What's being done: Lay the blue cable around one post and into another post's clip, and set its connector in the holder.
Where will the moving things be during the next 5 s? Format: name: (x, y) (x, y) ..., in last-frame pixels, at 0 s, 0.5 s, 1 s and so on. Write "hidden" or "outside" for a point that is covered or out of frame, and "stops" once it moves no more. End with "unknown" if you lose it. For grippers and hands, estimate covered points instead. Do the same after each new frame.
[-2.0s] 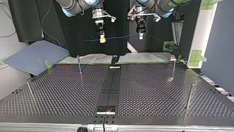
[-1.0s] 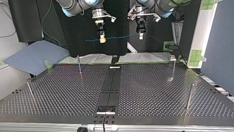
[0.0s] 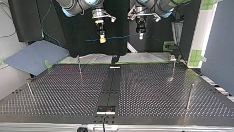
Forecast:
blue cable: (124, 37) (123, 36) (123, 34) (123, 33) (124, 34) (127, 39) (130, 47) (136, 52) (143, 57) (150, 62) (159, 66)
robot's left gripper: (141, 39) (141, 38) (141, 37) (138, 31) (137, 33) (141, 39) (150, 46) (159, 56) (169, 59) (184, 65) (199, 72)
robot's right gripper: (103, 40) (105, 37) (105, 37) (105, 37) (107, 38) (114, 43) (115, 52) (117, 56) (119, 62) (123, 69) (127, 71)

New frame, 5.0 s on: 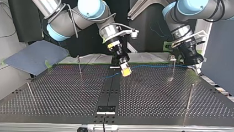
blue cable: (159, 66) (165, 72) (174, 79) (172, 83) (169, 86) (165, 86) (161, 86) (155, 86) (151, 84) (147, 81) (142, 78)
robot's left gripper: (199, 72) (210, 85) (233, 97) (223, 100) (219, 102) (212, 103) (203, 100) (197, 99) (199, 95) (199, 96) (197, 95)
robot's right gripper: (127, 71) (130, 74) (133, 78) (133, 84) (129, 85) (127, 84) (124, 83) (116, 79) (111, 72) (107, 65) (98, 62)

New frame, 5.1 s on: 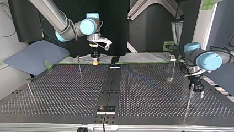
blue cable: (141, 77) (136, 75) (129, 72) (127, 70) (126, 66) (123, 65) (124, 65) (127, 63) (131, 61) stops
robot's right gripper: (96, 61) (85, 57) (72, 50) (69, 41) (63, 32) (57, 35) (56, 39) (62, 37) (70, 30) (71, 35) (68, 38)

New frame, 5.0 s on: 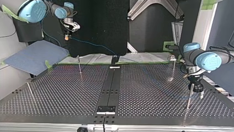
blue cable: (131, 61) (130, 62) (129, 63) (128, 65) (128, 66) (130, 65) (131, 65) stops
robot's right gripper: (68, 38) (63, 43) (60, 49) (55, 53) (57, 51) (59, 51) stops

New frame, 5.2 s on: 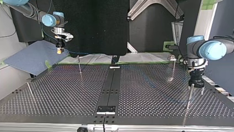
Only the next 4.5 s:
robot's left gripper: (196, 92) (197, 88) (208, 83) outside outside (223, 95) (202, 84) (198, 83) (195, 80) (195, 73)

